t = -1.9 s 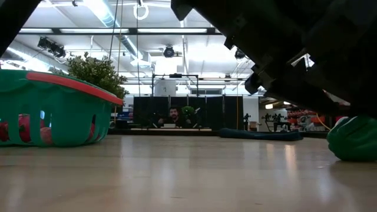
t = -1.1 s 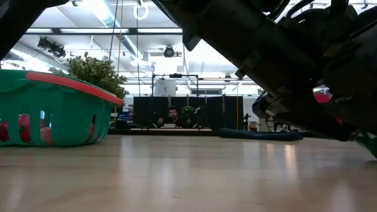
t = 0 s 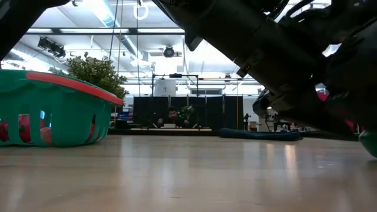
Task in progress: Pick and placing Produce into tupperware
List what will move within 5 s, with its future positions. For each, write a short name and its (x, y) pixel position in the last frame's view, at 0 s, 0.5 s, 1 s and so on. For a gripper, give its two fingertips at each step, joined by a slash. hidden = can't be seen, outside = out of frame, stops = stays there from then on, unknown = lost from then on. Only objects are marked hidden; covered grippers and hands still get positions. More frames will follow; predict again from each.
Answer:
green bell pepper: (376, 137) (376, 138) (376, 138) (369, 138) (362, 137) (358, 136) (339, 122) (272, 91) (168, 61) (120, 43) (112, 41)
robot's left gripper: (358, 135)/outside (363, 140)/outside (364, 138)/outside (358, 141)/outside (354, 140)/outside (355, 139)/outside (332, 126)/(366, 120) (268, 100)/(283, 96) (157, 65)/(155, 62) (118, 48)/(113, 45) (121, 33)/(117, 27)
robot's right gripper: (340, 111)/(340, 111) outside outside outside (376, 142)/(376, 142) outside outside outside outside outside outside

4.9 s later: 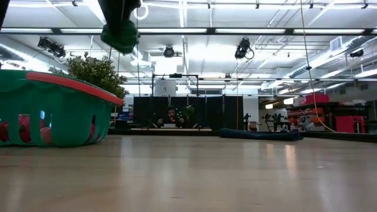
green bell pepper: (120, 37) (79, 59) (51, 87) (50, 111) (54, 115) (58, 118) stops
robot's left gripper: (120, 42)/(115, 37) (62, 46)/(60, 45) (54, 91)/(54, 91) (54, 110)/(54, 109) (61, 90)/(61, 86) outside outside outside outside outside outside

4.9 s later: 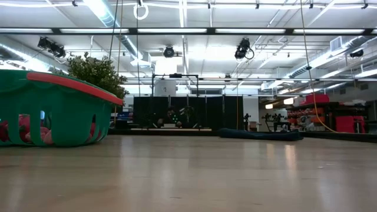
small red fruit: hidden hidden (186, 21) (104, 32) (72, 67) hidden hidden hidden hidden hidden hidden
robot's left gripper: outside outside (153, 5)/outside (150, 17)/(152, 13) (131, 19)/(133, 17) (128, 22)/(130, 20) (122, 26)/(123, 24) (80, 21)/(80, 21) (61, 12)/(61, 10) (93, 36)/(91, 34) (93, 25)/(92, 24)
robot's right gripper: outside (364, 109)/(363, 109) (187, 29)/(187, 30) (105, 37)/(106, 38) (71, 73)/(72, 74) (74, 88)/(82, 91) (121, 33)/(127, 39) outside (288, 26)/(287, 32) (297, 11)/(293, 19) (290, 31)/(286, 39)

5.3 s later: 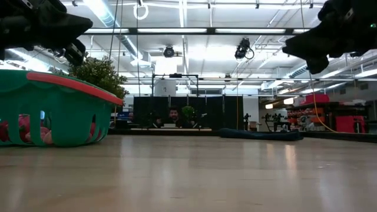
robot's left gripper: (92, 23)/(90, 22) (92, 27)/(90, 25) (91, 28)/(90, 27) (91, 28)/(91, 27) (97, 30)/(96, 29) (99, 32)/(98, 30) (95, 23)/(94, 21) (91, 21)/(91, 20) (93, 30)/(92, 29) (94, 47)/(93, 45) (94, 50)/(92, 48)
robot's right gripper: (286, 41)/(282, 48) (288, 36)/(285, 43) (300, 26)/(296, 33) (301, 37)/(297, 44) (300, 46)/(295, 53) (299, 50)/(295, 56) stops

